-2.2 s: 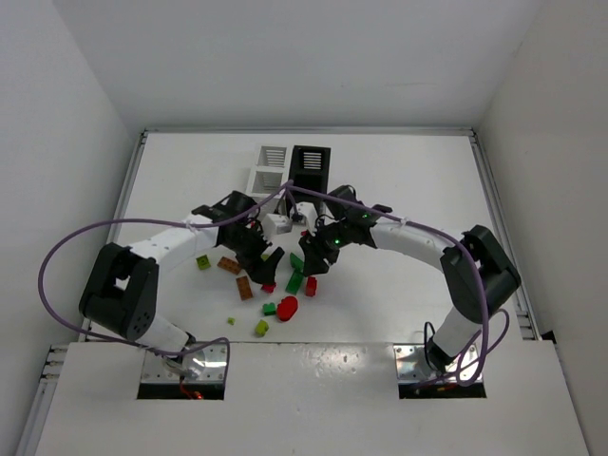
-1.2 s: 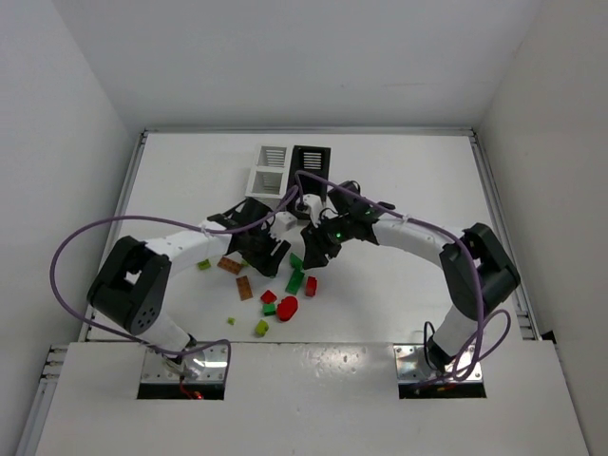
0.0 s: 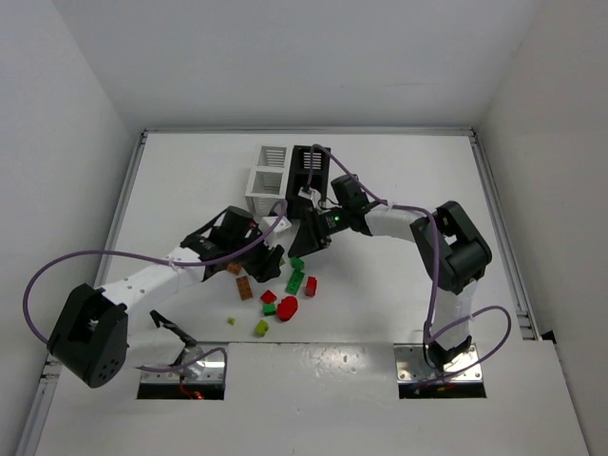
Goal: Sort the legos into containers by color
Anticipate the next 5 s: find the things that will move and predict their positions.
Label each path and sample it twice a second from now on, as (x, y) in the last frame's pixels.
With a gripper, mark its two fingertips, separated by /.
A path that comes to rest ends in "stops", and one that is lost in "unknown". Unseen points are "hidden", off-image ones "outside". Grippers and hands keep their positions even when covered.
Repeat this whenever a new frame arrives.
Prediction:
lime curved brick: (281, 260) (285, 263) (286, 261) (287, 255) (291, 239) (309, 247) (325, 248) (329, 245) (327, 232) (325, 197) (319, 157)
lime square brick: hidden hidden hidden hidden (203, 262) (203, 262) (203, 262) (203, 262) (204, 263) (207, 257) (215, 206)
small green brick: (269, 309) (269, 309) (269, 309) (269, 309) (270, 316) (272, 321) stops
robot's left gripper: (270, 260)/(280, 273) (274, 263)/(283, 276) (274, 262)/(283, 276) (274, 256)/(287, 274) (277, 230)/(289, 243) (270, 235)/(283, 247) (245, 237)/(266, 252) (206, 241)/(224, 258) (191, 253)/(205, 268) (198, 259)/(204, 266) (208, 200)/(215, 206)
robot's right gripper: (288, 255)/(295, 256) (284, 254)/(290, 258) (281, 255)/(286, 259) (283, 258)/(285, 260) (295, 241)/(295, 238) (313, 258)/(316, 254) (329, 253)/(334, 249) (332, 253)/(337, 249) (330, 238)/(334, 233) (325, 219)/(330, 215) (319, 152)/(326, 150)

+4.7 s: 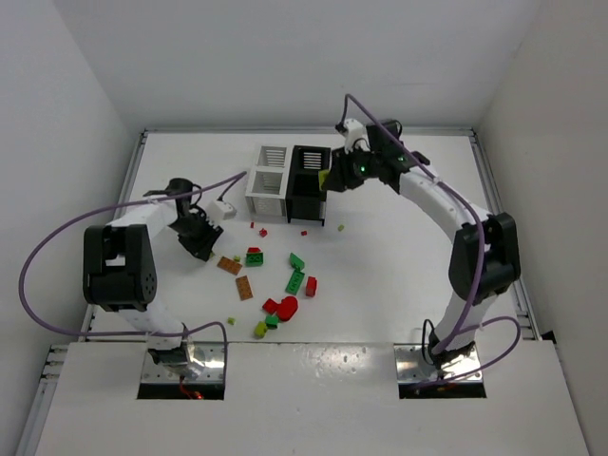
lime curved brick: (324, 179) (316, 146) (313, 155) hidden hidden hidden hidden hidden hidden hidden hidden
lime square brick: (208, 254) (230, 173) (282, 146) (310, 142) hidden hidden hidden hidden hidden hidden hidden
robot's left gripper: (201, 252)/(207, 258) (224, 175)/(231, 180) (278, 145)/(285, 150) (305, 148)/(313, 152) (301, 147)/(317, 155) (222, 120)/(242, 129) (182, 223)/(196, 233) (181, 259)/(193, 271) (185, 268)/(194, 281) (189, 265)/(198, 279) (209, 284)/(214, 305)
robot's right gripper: (324, 186)/(331, 183) (315, 157)/(322, 156) (310, 159)/(323, 157) (326, 163)/(341, 159) (335, 200)/(347, 195) (302, 255)/(304, 241) (282, 327)/(273, 311) (271, 334)/(258, 318) (259, 334)/(255, 329) (269, 334)/(262, 325) (275, 320)/(271, 313)

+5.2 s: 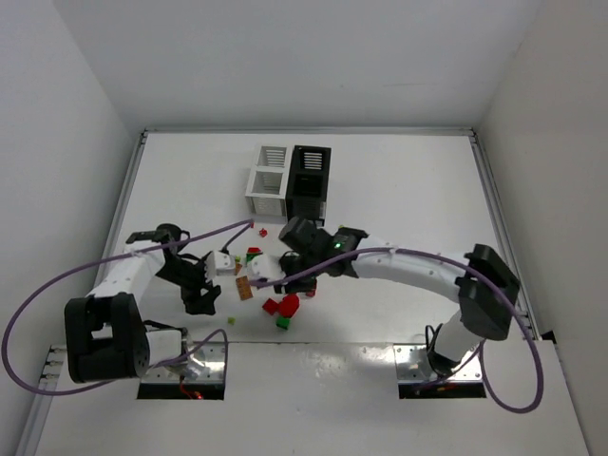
lime brick: hidden (326, 249) (335, 236) (340, 230) (341, 229) (329, 190) (313, 161) hidden hidden hidden hidden
tiny lime piece: (231, 321) (231, 321) (231, 321) (231, 321) hidden hidden (262, 256) (271, 218) hidden hidden hidden
robot's left gripper: (214, 291)/(216, 314) (234, 301)/(229, 316) (234, 313)/(230, 325) (236, 311)/(231, 325) (238, 311)/(233, 324) (238, 315)/(236, 320) (257, 279)/(257, 284) (269, 217)/(271, 221) (293, 160)/(297, 162) (309, 149)/(313, 151) (307, 148)/(318, 154)
robot's right gripper: (288, 291)/(286, 283) (325, 261)/(328, 254) (340, 241)/(344, 236) (342, 238)/(346, 234) (343, 237)/(347, 233) (336, 215)/(341, 211) (308, 154)/(313, 151) (307, 165)/(318, 160) (328, 168)/(353, 154) (354, 204)/(380, 191) (354, 216)/(377, 204)

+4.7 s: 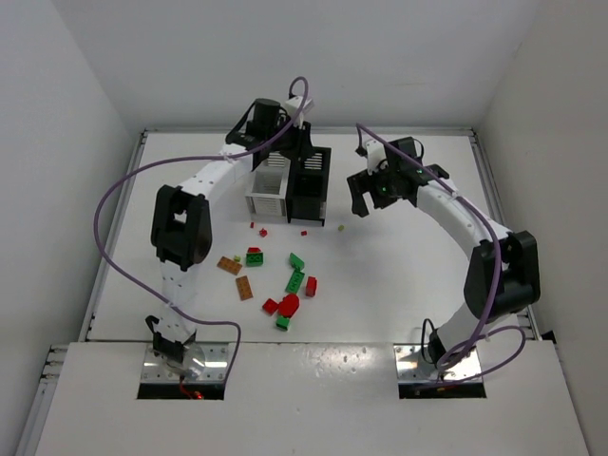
robot's left gripper: (308, 149)/(316, 152) (303, 141)/(315, 147) (215, 106)/(241, 116) (198, 133)/(224, 140) (197, 137)/(222, 144) (195, 138)/(220, 145) (196, 139)/(221, 146) (195, 141)/(220, 148) (197, 147)/(221, 154) (192, 151)/(216, 158) (198, 219)/(216, 231)
robot's right gripper: (354, 210)/(380, 197) (353, 223)/(371, 213) (340, 231)/(352, 223) (340, 226)/(351, 218) (338, 221)/(345, 217) (338, 221)/(345, 217) (342, 226)/(349, 222) (343, 227)/(350, 223) (343, 226)/(350, 222) (345, 223)/(347, 222) (359, 240)/(361, 238)

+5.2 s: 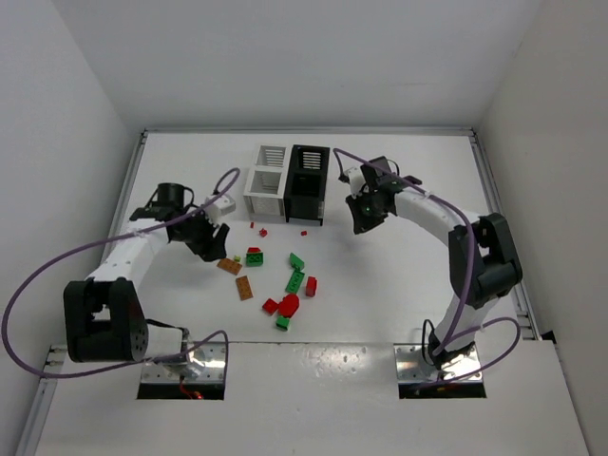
robot's left gripper: (215, 243)/(226, 255) (236, 251)/(245, 259) (235, 250)/(245, 257) (234, 252)/(244, 259) (236, 256)/(241, 260) (237, 212)/(242, 215) (245, 188)/(249, 191) (281, 160)/(285, 162) (307, 154)/(311, 156) (304, 153)/(318, 158) (223, 128)/(243, 134)
robot's right gripper: (357, 231)/(360, 229) (358, 228)/(360, 227) (360, 228)/(363, 226) (360, 226)/(363, 225) (353, 199)/(356, 198) (322, 153)/(325, 152) (309, 166)/(318, 162) (329, 166)/(341, 160) (354, 233)/(363, 226) (344, 249)/(352, 240) (307, 287)/(311, 267)

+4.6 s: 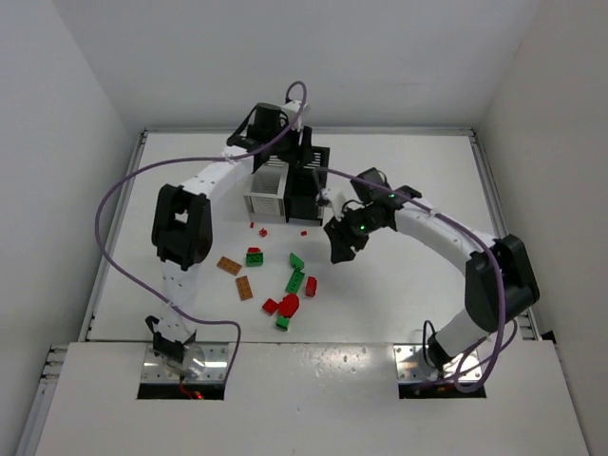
red rectangular brick: (311, 286) (311, 286) (295, 248) (287, 227) hidden hidden hidden hidden hidden hidden hidden
red rounded brick: (289, 305) (289, 305) (289, 305) (289, 305) (289, 305) (289, 305) (289, 305) (289, 305) (288, 294) (283, 244) (279, 195)
robot's left gripper: (299, 151)/(314, 156) (206, 139)/(229, 145) (200, 198)/(221, 205) (214, 235)/(232, 253) (215, 237)/(232, 257) (248, 253)/(258, 275) (282, 283)/(288, 306) (289, 296)/(296, 319) (289, 297)/(295, 313) (286, 174)/(300, 187) (270, 139)/(286, 144)
robot's right gripper: (332, 261)/(339, 249) (306, 293)/(310, 272) (307, 284)/(309, 275) (262, 147)/(269, 138) (273, 163)/(280, 156) (273, 156)/(290, 144) (351, 139)/(373, 131) (361, 159)/(384, 152) (362, 158)/(384, 152) (357, 169)/(375, 164) (337, 199)/(348, 194)

